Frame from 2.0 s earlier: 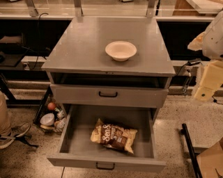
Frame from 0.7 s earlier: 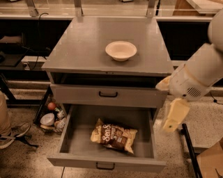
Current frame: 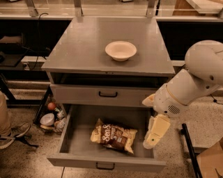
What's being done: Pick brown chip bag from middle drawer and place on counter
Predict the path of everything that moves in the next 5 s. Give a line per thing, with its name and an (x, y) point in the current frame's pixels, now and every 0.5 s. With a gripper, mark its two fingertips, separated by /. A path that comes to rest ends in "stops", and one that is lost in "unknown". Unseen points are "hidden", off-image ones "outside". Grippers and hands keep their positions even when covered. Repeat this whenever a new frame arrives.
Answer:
robot gripper: (146, 147)/(143, 103) (143, 152)/(145, 113) (140, 156)/(148, 124) (138, 152)/(148, 121) (137, 152)/(147, 120) (128, 148)/(139, 118) (121, 145)/(132, 118) (116, 145)/(128, 119) (112, 146)/(124, 120) (110, 145)/(120, 124) (112, 140)/(117, 129)

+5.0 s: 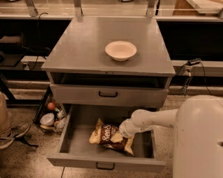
brown chip bag: (113, 137) (112, 135) (111, 133) (113, 132) (118, 133) (119, 114) (120, 89) (120, 87) (123, 77) (124, 51) (123, 39)
robot gripper: (112, 140)/(117, 129) (113, 138)/(117, 128) (113, 137)/(117, 127) (116, 136)/(119, 127) (121, 138)/(124, 129) (123, 118)/(127, 108) (125, 92)/(130, 81) (125, 91)/(130, 79) (129, 83)/(134, 70) (132, 56)/(135, 42) (131, 44)/(135, 29)

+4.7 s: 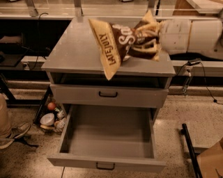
brown chip bag: (124, 42) (122, 37) (116, 27) (105, 15) (92, 14) (82, 19) (74, 28) (72, 31) (73, 32) (74, 34) (78, 39)
robot gripper: (132, 48)/(136, 33) (131, 43)/(135, 27) (125, 32)/(129, 17) (113, 18)/(116, 5) (100, 15)/(102, 4) (88, 19)/(89, 9) (79, 26)/(80, 17) (78, 30)/(78, 20) (78, 32)/(77, 21) (81, 34)/(79, 18) (89, 38)/(85, 8)

